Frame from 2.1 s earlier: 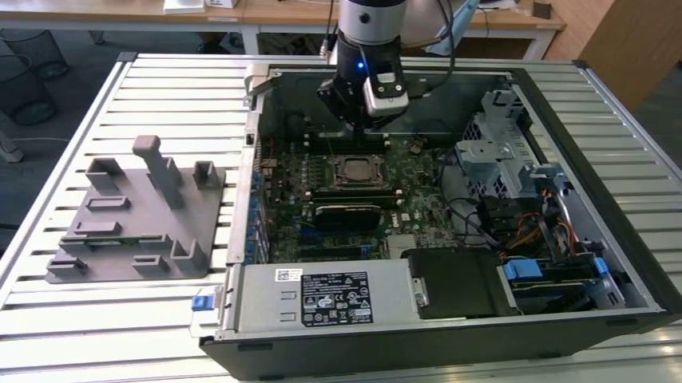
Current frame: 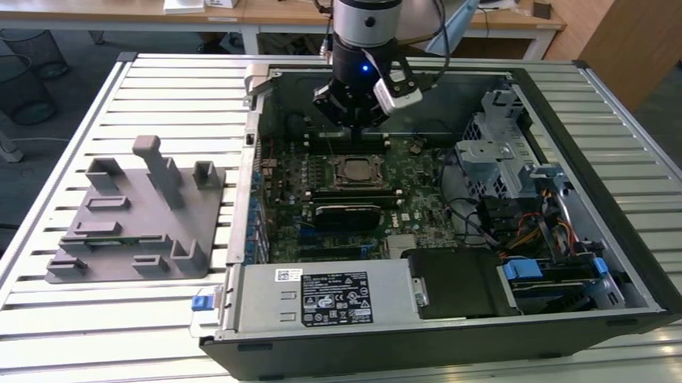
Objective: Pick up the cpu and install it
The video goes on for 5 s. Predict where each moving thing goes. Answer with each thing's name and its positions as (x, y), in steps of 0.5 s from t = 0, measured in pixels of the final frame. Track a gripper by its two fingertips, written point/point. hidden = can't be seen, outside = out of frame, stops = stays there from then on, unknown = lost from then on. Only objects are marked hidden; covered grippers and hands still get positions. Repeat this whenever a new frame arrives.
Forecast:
gripper: (352, 149)/(352, 149) (349, 149)/(348, 149) (349, 149)/(348, 149) (349, 149)/(348, 149) (347, 149)/(346, 149) (343, 149)/(343, 149) (341, 149)/(340, 149) (339, 149)/(339, 149) stops

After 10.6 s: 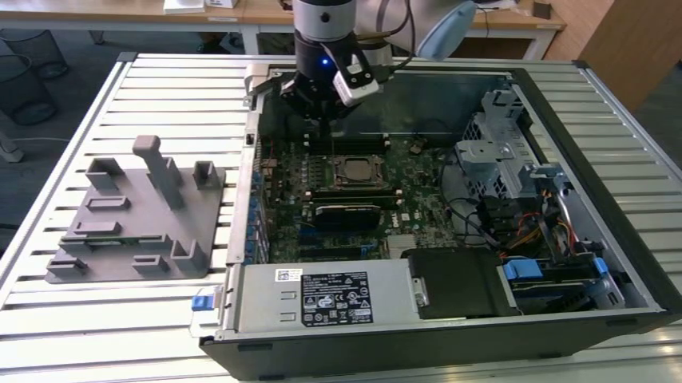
metal CPU socket lever: (331, 145) (334, 144) (336, 144) (348, 147) stops
gripper: (324, 141)/(324, 141) (328, 141)/(328, 141) (330, 141)/(330, 141) (333, 141)/(332, 141) (334, 141)/(334, 141) stops

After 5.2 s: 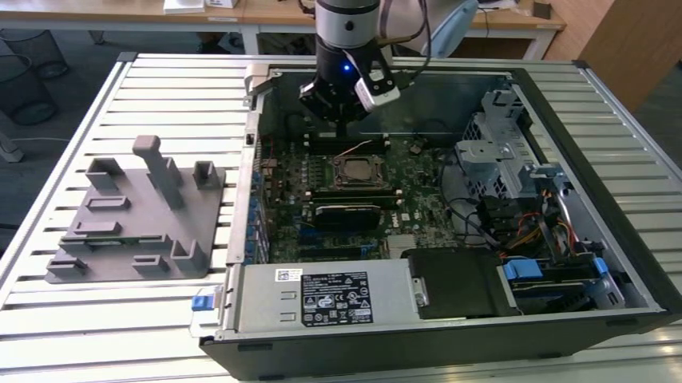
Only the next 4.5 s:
gripper: (339, 142)/(339, 142) (339, 144)/(339, 144) (340, 146)/(340, 146) (343, 146)/(342, 146) (345, 147)/(345, 147) (349, 147)/(348, 147) stops

